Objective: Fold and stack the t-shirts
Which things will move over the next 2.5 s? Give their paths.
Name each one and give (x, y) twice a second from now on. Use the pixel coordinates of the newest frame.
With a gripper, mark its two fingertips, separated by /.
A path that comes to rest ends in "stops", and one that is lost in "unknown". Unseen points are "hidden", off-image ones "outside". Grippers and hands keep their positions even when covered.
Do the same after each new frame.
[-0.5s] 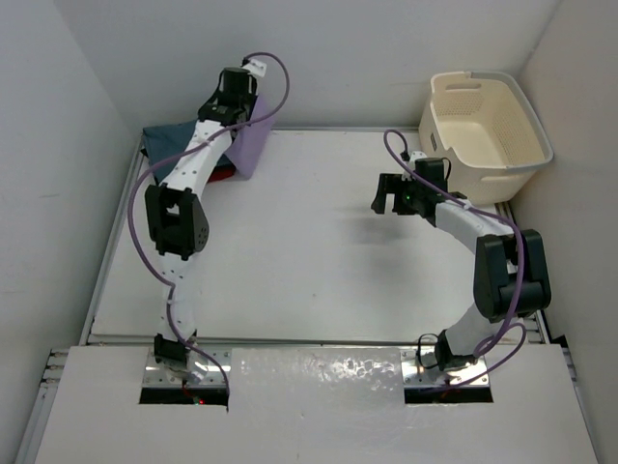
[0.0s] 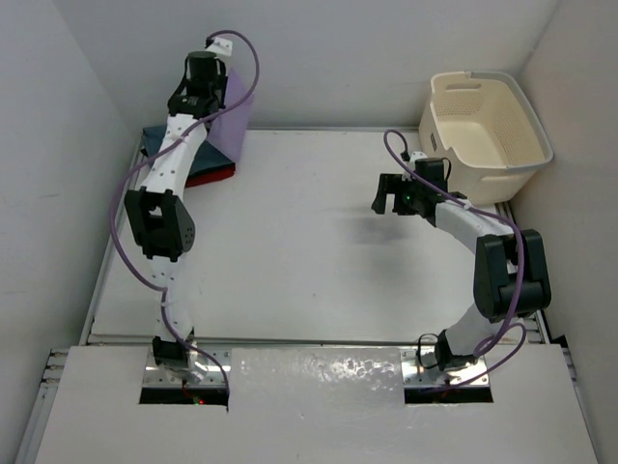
purple folded t-shirt: (228, 116) (191, 126) (188, 138) stops
robot's left gripper: (207, 91)/(208, 91) (160, 109)/(161, 109) (163, 126)/(164, 126) (141, 143)/(171, 135) (140, 147)/(171, 133) (183, 197)/(212, 180)
robot's right gripper: (374, 203)/(401, 207) (375, 204)/(403, 207) (376, 205)/(404, 208) (376, 205)/(404, 208) (383, 201)/(413, 205) (405, 224)/(437, 233)

